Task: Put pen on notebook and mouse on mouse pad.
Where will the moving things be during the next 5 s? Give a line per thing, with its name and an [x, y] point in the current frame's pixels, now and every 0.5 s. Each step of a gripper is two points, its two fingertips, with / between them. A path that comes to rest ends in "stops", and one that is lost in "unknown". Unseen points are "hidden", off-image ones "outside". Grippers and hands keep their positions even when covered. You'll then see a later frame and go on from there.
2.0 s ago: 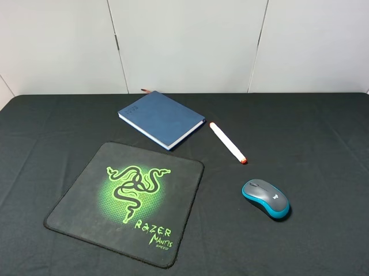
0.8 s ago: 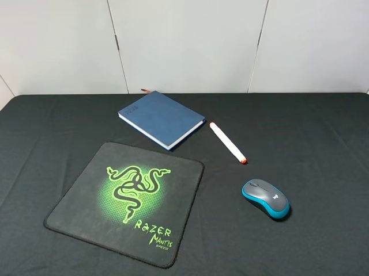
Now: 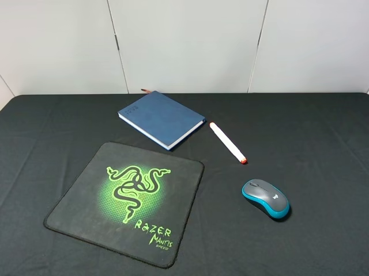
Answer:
gray and teal computer mouse: [266, 199] [266, 199] [266, 199] [266, 199] [266, 199] [266, 199] [266, 199] [265, 196] [257, 169] [212, 162] [156, 185]
black robot gripper: outside [360, 134]/[368, 124] [304, 160]/[346, 155] [284, 180]/[323, 168] [264, 201]/[299, 181] [254, 217]/[287, 191] [255, 219]/[282, 195] [259, 212]/[276, 192] [248, 182]/[267, 162] [201, 175]/[221, 156] [148, 199]/[164, 179]

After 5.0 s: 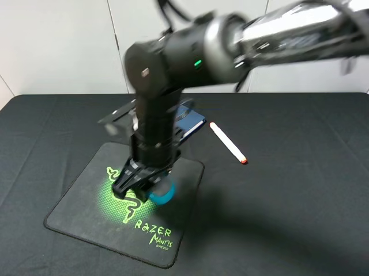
gray and teal computer mouse: [151, 187] [133, 196] [125, 200] stops
black robot gripper: [144, 201]/[159, 181] [126, 210]/[141, 190] [114, 217]/[138, 190] [113, 204]/[145, 170] [140, 168]/[173, 137] [183, 136]/[213, 113] [200, 134]/[228, 115] [201, 148]/[228, 128] [206, 149]/[225, 134] [211, 147]/[220, 139] [216, 144]/[222, 137]

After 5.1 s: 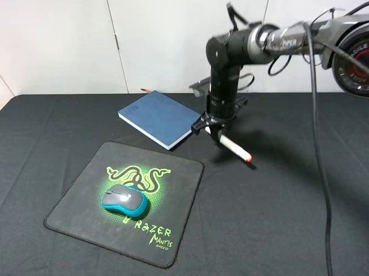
white pen with orange ends: [228, 144] [204, 118] [176, 107] [166, 110] [163, 116] [163, 118] stops
black robot gripper: [217, 143]/[223, 136] [193, 116]/[199, 111] [166, 103]/[172, 99] [156, 104]/[163, 100] [152, 109]/[160, 104] [151, 110]/[163, 103] [151, 109]/[170, 99] [151, 107]/[177, 94] [161, 95]/[194, 81] [178, 75]/[218, 60] [235, 121]/[301, 97]

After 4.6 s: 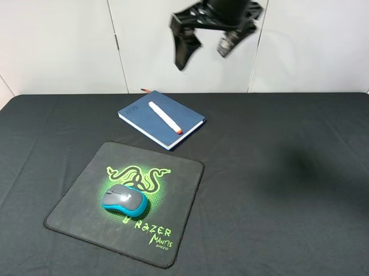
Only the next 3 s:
black robot gripper: [181, 71]/[223, 56] [248, 133]/[320, 107] outside outside outside outside outside

